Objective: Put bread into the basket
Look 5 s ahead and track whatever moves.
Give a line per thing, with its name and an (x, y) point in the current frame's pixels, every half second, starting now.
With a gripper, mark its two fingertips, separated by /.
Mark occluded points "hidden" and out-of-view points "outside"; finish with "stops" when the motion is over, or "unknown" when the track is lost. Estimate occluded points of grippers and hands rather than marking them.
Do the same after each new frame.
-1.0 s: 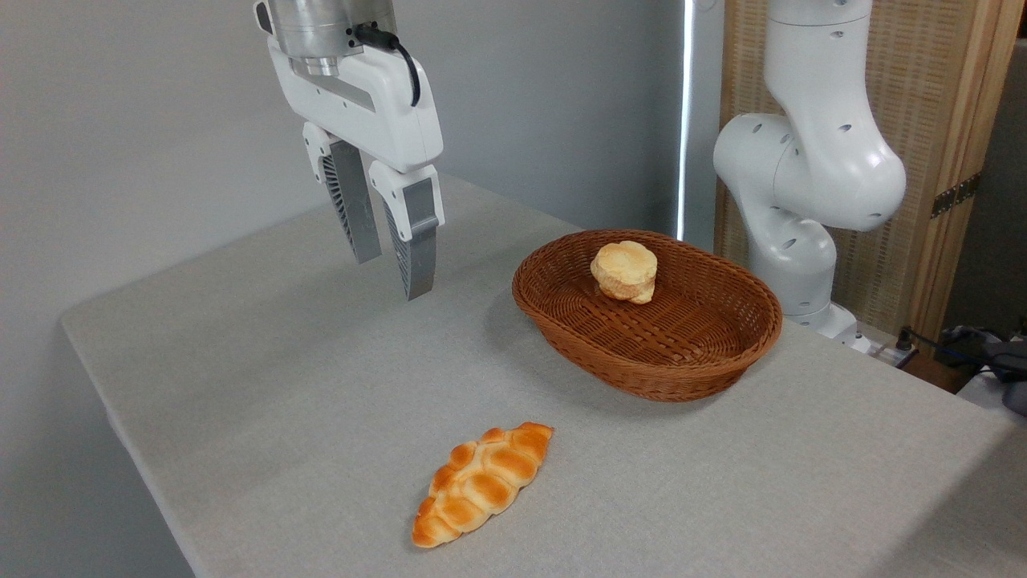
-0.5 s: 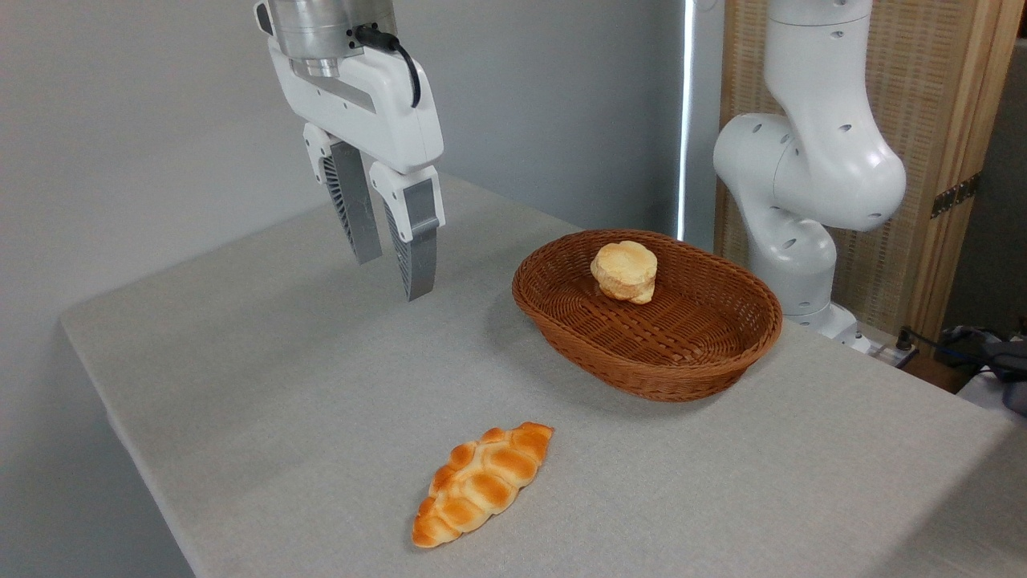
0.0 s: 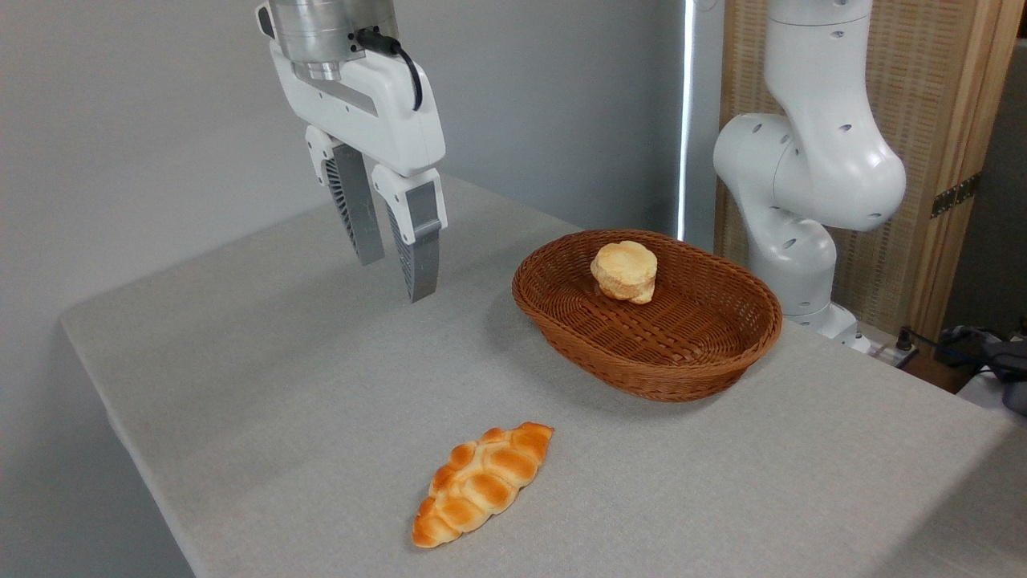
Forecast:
braided golden bread loaf: (481, 483) (481, 483) (481, 483) (481, 483) (481, 483) (481, 483) (481, 483) (481, 483) (481, 483) (478, 472) (494, 410)
white gripper with gray fingers: (372, 262)/(422, 297) (411, 303)/(472, 341) (431, 354)/(493, 393) (445, 401)/(505, 441) (453, 422)/(509, 461) (462, 444)/(514, 481) (464, 450)/(512, 488) (465, 453)/(509, 491) (469, 455)/(506, 488) (471, 446)/(500, 470) (486, 382)/(517, 404)

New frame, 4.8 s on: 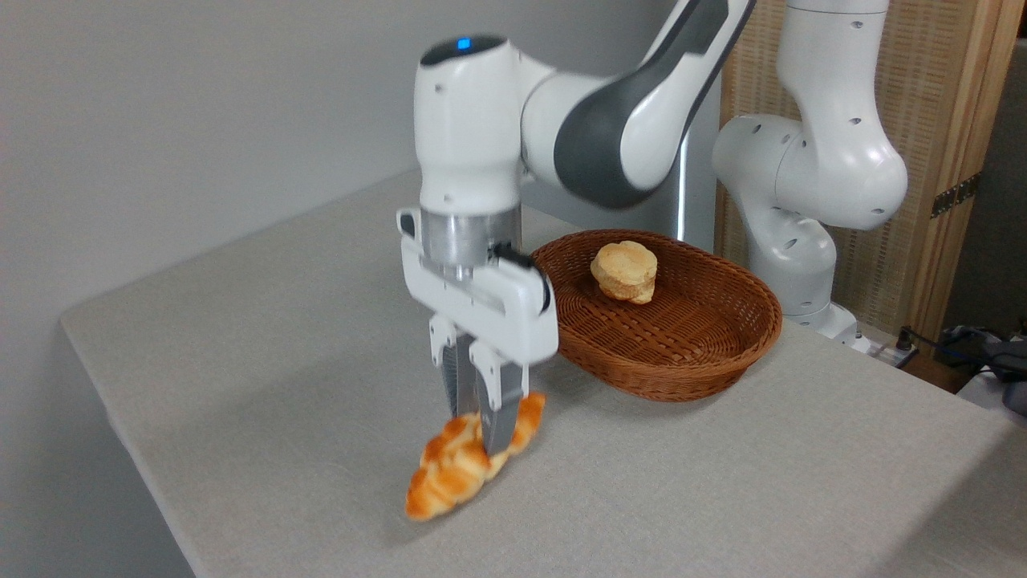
braided golden bread loaf: (473, 456) (524, 341) (580, 273) (625, 269) (647, 282) (654, 287) (656, 295) (658, 313) (660, 328) stops
white gripper with gray fingers: (467, 425)/(497, 450) (515, 317)/(547, 336) (571, 253)/(599, 269) (616, 254)/(641, 268) (638, 268)/(662, 282) (640, 270)/(671, 288) (634, 266)/(673, 291) (627, 262)/(670, 291) (599, 253)/(647, 285) (480, 231)/(534, 265) (377, 255)/(430, 292)

